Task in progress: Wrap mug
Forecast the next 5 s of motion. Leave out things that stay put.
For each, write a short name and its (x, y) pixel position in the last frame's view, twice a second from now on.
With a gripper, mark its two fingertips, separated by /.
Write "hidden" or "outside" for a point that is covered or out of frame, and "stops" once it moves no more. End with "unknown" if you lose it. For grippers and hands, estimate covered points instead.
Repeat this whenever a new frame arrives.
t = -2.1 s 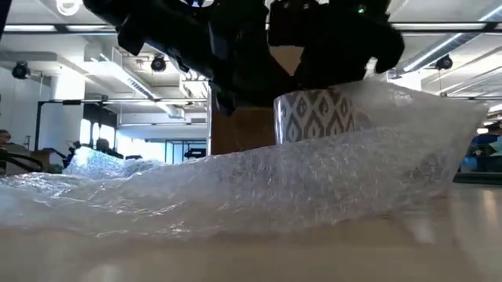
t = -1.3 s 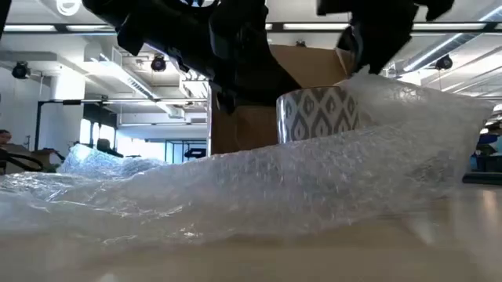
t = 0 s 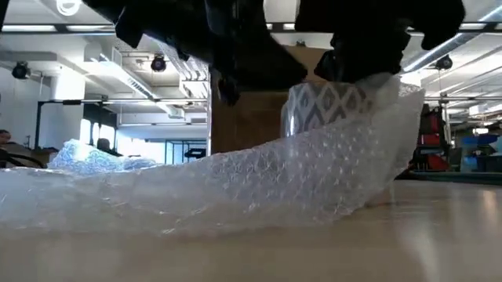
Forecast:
patterned mug: (331, 145) (327, 146) (323, 147) (319, 147) (320, 147) stops
bubble wrap sheet: (239, 177) (238, 177) (236, 177) (235, 177) (235, 178) (236, 178) (237, 178) (238, 178) (238, 179) (247, 177) (259, 137)
left gripper: (307, 74)/(300, 85) (312, 80)/(303, 91) (317, 87)/(306, 97) (321, 93)/(309, 102) (321, 93)/(309, 102) (305, 89)/(295, 93) (268, 78)/(262, 70) (193, 89)/(190, 80) (75, 162)/(60, 149) (35, 196)/(31, 188) (171, 88)/(163, 81)
right gripper: (345, 110)/(339, 105) (342, 105)/(336, 100) (338, 101)/(333, 96) (334, 98)/(329, 93) (326, 104)/(322, 99) (332, 102)/(328, 95) (360, 85)/(357, 79) (407, 92)/(400, 86) (402, 161)/(395, 154) (396, 180)/(384, 168) (384, 168)/(375, 161)

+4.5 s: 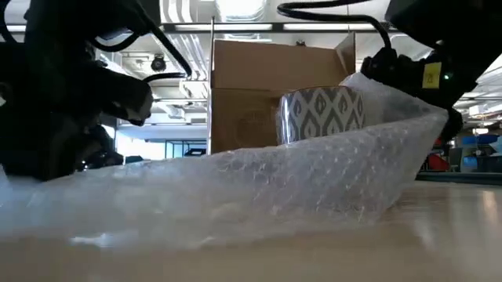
patterned mug: (325, 147) (323, 146) (318, 143) (314, 143) (317, 143) (319, 144) (323, 143) (325, 143) stops
bubble wrap sheet: (247, 177) (259, 137) (286, 131) (298, 130) (300, 132) (303, 132) (308, 129) (332, 128) (342, 127) (342, 129) (344, 134)
left gripper: (35, 196)/(31, 188) (171, 88)/(163, 81) (265, 95)/(255, 94) (296, 102)/(287, 103) (300, 97)/(289, 98) (287, 73)/(274, 74) (200, 61)/(192, 58) (277, 58)/(260, 75) (301, 61)/(282, 92) (296, 67)/(279, 100) (320, 72)/(304, 81)
right gripper: (396, 180)/(384, 168) (384, 168)/(375, 161) (373, 135)/(366, 127) (368, 91)/(361, 86) (344, 103)/(338, 97) (340, 110)/(334, 104) (345, 111)/(337, 105) (346, 111)/(338, 105) (342, 70)/(327, 56) (323, 56)/(311, 45) (333, 110)/(325, 103)

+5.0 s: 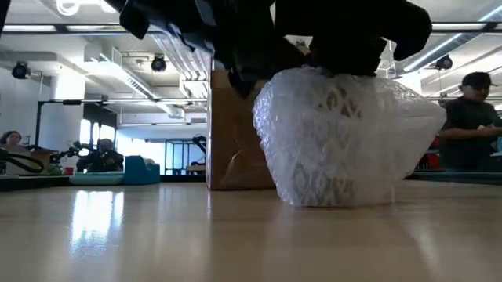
patterned mug: (329, 143) (330, 143) (333, 143) (334, 142) (335, 142) (336, 142) (337, 142) (337, 142) (338, 141) (340, 142) (343, 141)
left gripper: (320, 72)/(304, 81) (306, 85)/(290, 96) (314, 85)/(296, 97) (314, 84)/(296, 97) (314, 83)/(296, 97) (308, 89)/(292, 101) (297, 98)/(284, 109) (287, 108)/(276, 116) (289, 113)/(279, 121) (287, 110)/(278, 118) (291, 103)/(282, 112)
right gripper: (333, 110)/(325, 103) (353, 78)/(347, 74) (333, 100)/(328, 94) (337, 106)/(331, 100) (341, 112)/(334, 106) (340, 106)/(334, 100) (337, 91)/(331, 85) (333, 77)/(328, 71) (333, 111)/(328, 106) (341, 70)/(337, 64) (390, 92)/(383, 85)

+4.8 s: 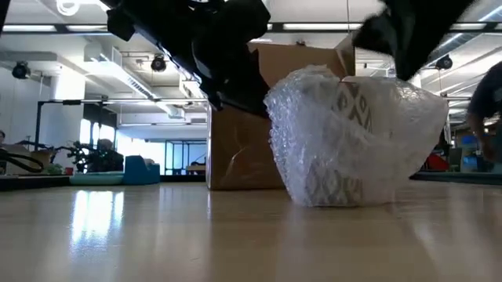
patterned mug: (340, 142) (347, 141) (351, 139) (352, 137) (347, 140) (346, 141) (350, 141) (355, 140) stops
bubble wrap sheet: (351, 136) (344, 136) (342, 135) (338, 134) (334, 135) (338, 135) stops
left gripper: (287, 110)/(278, 118) (296, 94)/(289, 103) (284, 89)/(278, 98) (270, 82)/(264, 90) (264, 92)/(259, 103) (290, 91)/(282, 102) (310, 83)/(298, 92) (316, 82)/(304, 92) (310, 75)/(300, 84) (288, 79)/(279, 87) (282, 101)/(269, 109)
right gripper: (404, 81)/(398, 75) (369, 108)/(361, 100) (365, 107)/(358, 99) (359, 105)/(353, 97) (374, 83)/(366, 75) (363, 77)/(356, 70) (346, 87)/(340, 81) (344, 93)/(338, 87) (344, 105)/(338, 98) (348, 105)/(342, 98) (348, 93)/(342, 87)

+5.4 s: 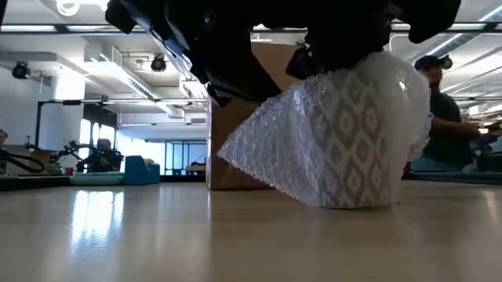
patterned mug: (351, 139) (361, 140) (364, 139) (365, 137) (359, 140) (355, 139) (356, 135) (345, 142) (349, 103) (354, 65) (336, 7)
bubble wrap sheet: (338, 131) (347, 132) (347, 131) (344, 131) (338, 133) (335, 133) (336, 131) (326, 133) (334, 99) (341, 65) (327, 13)
left gripper: (287, 99)/(275, 107) (288, 94)/(276, 103) (287, 93)/(275, 102) (285, 93)/(274, 102) (284, 99)/(272, 106) (283, 101)/(271, 108) (282, 99)/(271, 107) (282, 99)/(271, 107) (284, 97)/(275, 104) (286, 95)/(278, 102) (261, 48)/(255, 52)
right gripper: (339, 103)/(333, 97) (350, 85)/(344, 79) (372, 90)/(365, 83) (369, 103)/(361, 96) (358, 87)/(353, 80) (353, 88)/(348, 82) (355, 118)/(348, 110) (344, 69)/(340, 64) (356, 57)/(343, 49) (369, 45)/(345, 35) outside

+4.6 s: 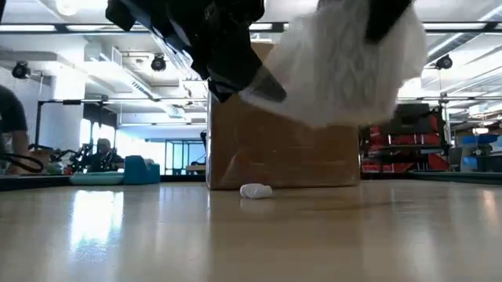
patterned mug: (355, 56) (335, 7) (316, 4) (296, 14) hidden hidden hidden hidden hidden hidden hidden
bubble wrap sheet: (343, 57) (324, 14) (310, 8) (286, 12) hidden hidden hidden hidden hidden hidden hidden
white packing peanut: (256, 191) (256, 191) (256, 191) (256, 191) (256, 191) (256, 191) (256, 191) (256, 191) (249, 187) (239, 180) (227, 188)
left gripper: (286, 95)/(279, 101) (241, 41)/(236, 42) outside (168, 12)/(163, 9) (171, 16)/(167, 13) (173, 19)/(169, 16) (172, 20)/(168, 17) (168, 25)/(164, 21) (162, 32)/(158, 28) (159, 35)/(154, 31) (158, 34)/(153, 31)
right gripper: (372, 42)/(345, 31) (345, 4)/(329, 0) outside (282, 19)/(278, 13) (285, 44)/(290, 39) (285, 45)/(292, 40) (293, 15)/(297, 12) (283, 85)/(280, 79) (257, 175)/(258, 166) (241, 192)/(245, 184) (233, 177)/(227, 169)

